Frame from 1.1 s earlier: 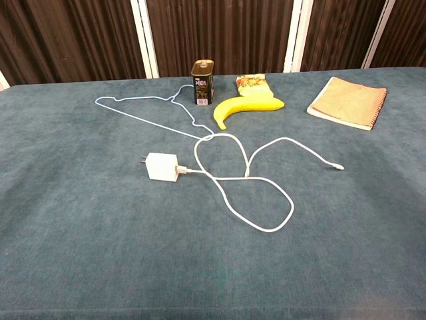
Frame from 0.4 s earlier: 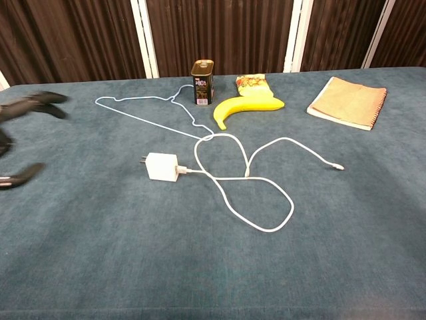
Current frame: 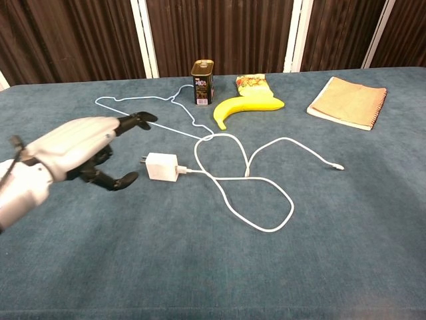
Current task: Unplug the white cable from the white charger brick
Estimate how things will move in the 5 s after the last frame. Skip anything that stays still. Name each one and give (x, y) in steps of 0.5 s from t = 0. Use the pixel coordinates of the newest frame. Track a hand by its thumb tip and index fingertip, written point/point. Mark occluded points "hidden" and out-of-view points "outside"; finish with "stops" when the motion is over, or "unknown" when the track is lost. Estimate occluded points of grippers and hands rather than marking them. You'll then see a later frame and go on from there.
white charger brick: (162, 167) (162, 167) (162, 167) (165, 168) (159, 163) (150, 156) (148, 154) (148, 154) (148, 153) (148, 152) (148, 150)
left robot hand: (137, 174)/(149, 128) (159, 177)/(167, 139) (157, 180)/(167, 153) (165, 178)/(171, 155) (160, 172)/(165, 149) (151, 165)/(155, 140) (150, 163)/(155, 137) (151, 163)/(156, 137) (151, 163)/(157, 137) (151, 162)/(157, 136) (150, 160)/(156, 133)
right robot hand: outside outside outside outside outside (267, 158)/(255, 111) (204, 156)/(203, 126) (187, 162)/(188, 140) (173, 161)/(174, 146) (170, 158)/(173, 147) (170, 154)/(173, 144)

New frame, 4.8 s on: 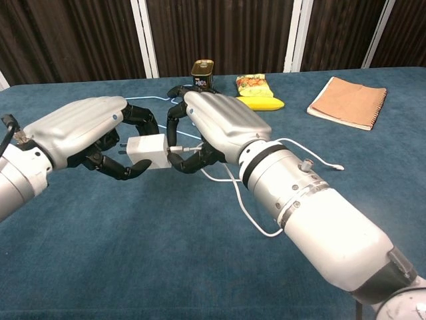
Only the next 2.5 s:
white charger brick: (148, 151) (148, 148) (142, 141) (125, 159) (120, 179) (118, 181)
white cable: (248, 173) (248, 171) (251, 173) (260, 172) (261, 174) (260, 177)
left robot hand: (150, 161)/(156, 135) (150, 158)/(156, 131) (142, 151)/(148, 125) (125, 167)/(131, 145) (120, 184)/(128, 163) (115, 176)/(126, 155)
right robot hand: (169, 155)/(172, 145) (170, 151)/(173, 141) (186, 146)/(190, 137) (247, 155)/(248, 146) (271, 165)/(262, 147) (282, 167)/(266, 112)

